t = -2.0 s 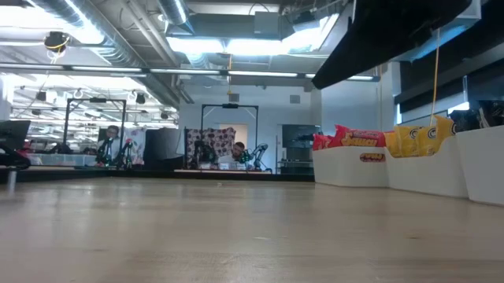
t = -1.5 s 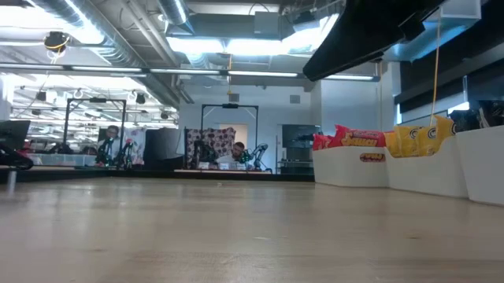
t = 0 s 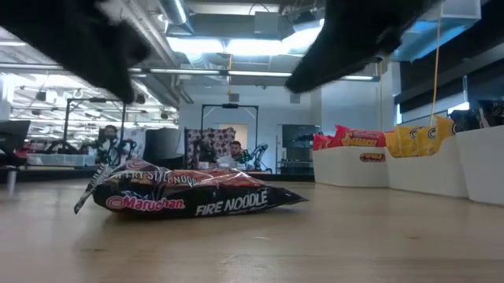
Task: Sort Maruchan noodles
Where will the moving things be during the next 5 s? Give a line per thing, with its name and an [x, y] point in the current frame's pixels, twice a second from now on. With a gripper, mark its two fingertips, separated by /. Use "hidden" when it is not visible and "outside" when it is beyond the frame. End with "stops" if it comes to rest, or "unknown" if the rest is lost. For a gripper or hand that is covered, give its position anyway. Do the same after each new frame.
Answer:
black Maruchan Fire Noodle packet: [192, 191] [192, 191] [192, 193] [192, 193] [200, 191] [214, 189] [214, 187] [213, 186] [213, 188] [214, 187] [209, 187]
robot's left gripper: [137, 104]/[106, 89] [106, 182]/[90, 189] [156, 162]/[154, 167] [140, 123]/[123, 119] [148, 173]/[132, 182] [162, 205]/[153, 219] [167, 204]/[159, 218] [174, 198]/[165, 213] [173, 191]/[162, 207] [175, 191]/[164, 207] [178, 184]/[169, 200]
robot's right gripper: [288, 87]/[294, 90] [267, 188]/[273, 180] [319, 156]/[312, 162] [250, 117]/[258, 131] [228, 167]/[241, 196] [235, 163]/[247, 202] [227, 156]/[240, 201] [219, 150]/[232, 197] [214, 161]/[232, 196] [223, 174]/[239, 215] [216, 167]/[231, 209]

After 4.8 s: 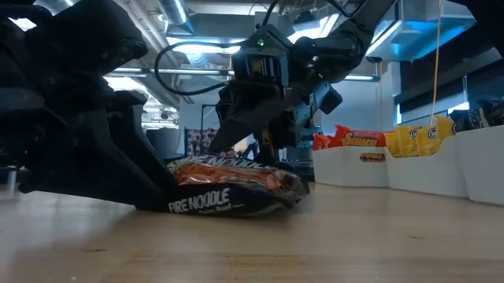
black Maruchan Fire Noodle packet: [213, 186] [205, 187] [254, 135] [327, 77] [461, 12] hidden hidden hidden hidden hidden hidden
robot's left gripper: [176, 187]/[166, 203] [174, 184]/[163, 201] [142, 157]/[118, 172] [112, 131]/[75, 141] [115, 131]/[79, 140] [136, 134]/[110, 143] [149, 137]/[127, 145] [149, 138]/[127, 145] [149, 138]/[127, 145] [145, 143]/[119, 150] [152, 144]/[130, 151]
robot's right gripper: [225, 168]/[241, 216] [213, 174]/[219, 194] [234, 147]/[236, 158] [324, 56]/[321, 66] outside outside outside outside outside outside outside

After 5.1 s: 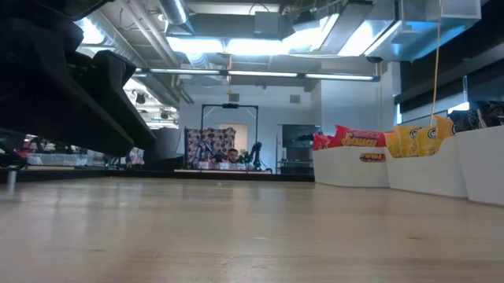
black Maruchan Fire Noodle packet: hidden hidden hidden hidden hidden [272, 119] [199, 143] stops
robot's left gripper: [152, 144]/[130, 152] [152, 145]/[130, 152] [151, 146]/[129, 153] [151, 146]/[129, 153] [158, 146]/[139, 153] [167, 126]/[151, 129] stops
robot's right gripper: outside outside outside outside [407, 31]/[407, 31] [318, 37]/[318, 38] [268, 93]/[270, 104] [213, 33]/[218, 63] [177, 113]/[192, 114] [204, 160]/[214, 149] [202, 159]/[206, 158]

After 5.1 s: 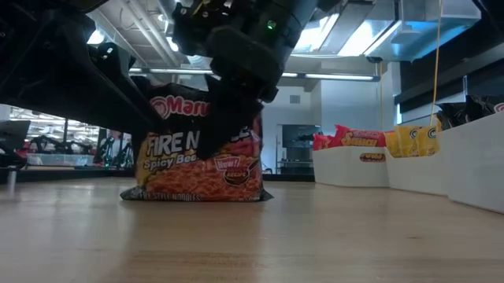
black Maruchan Fire Noodle packet: [197, 142] [297, 78] [397, 14] hidden hidden hidden hidden hidden hidden hidden hidden
robot's left gripper: [163, 127]/[149, 131] [142, 121]/[120, 124] [136, 120]/[111, 122] [135, 120]/[111, 121] [135, 121]/[111, 121] [135, 121]/[111, 121] [135, 121]/[111, 121] [135, 121]/[112, 121] [169, 97]/[156, 94] [206, 62]/[204, 61] [189, 52]/[189, 52]
robot's right gripper: [204, 158]/[206, 158] [245, 103]/[245, 104] outside outside outside outside outside outside outside/[502, 46] [326, 61]/[317, 74] [318, 57]/[314, 66]

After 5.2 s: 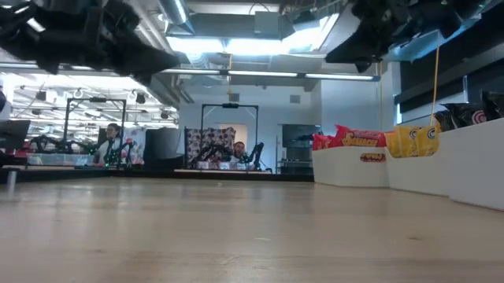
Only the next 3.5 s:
robot's left gripper: [179, 59]/[179, 59] [157, 70]/[157, 69] [156, 79]/[156, 79] [153, 72]/[153, 72] [137, 65]/[137, 64] [138, 81]/[138, 81] stops
robot's right gripper: [326, 57]/[325, 59] [360, 69]/[360, 69] [370, 74]/[370, 74] [375, 91]/[375, 91] [388, 95]/[388, 96] stops

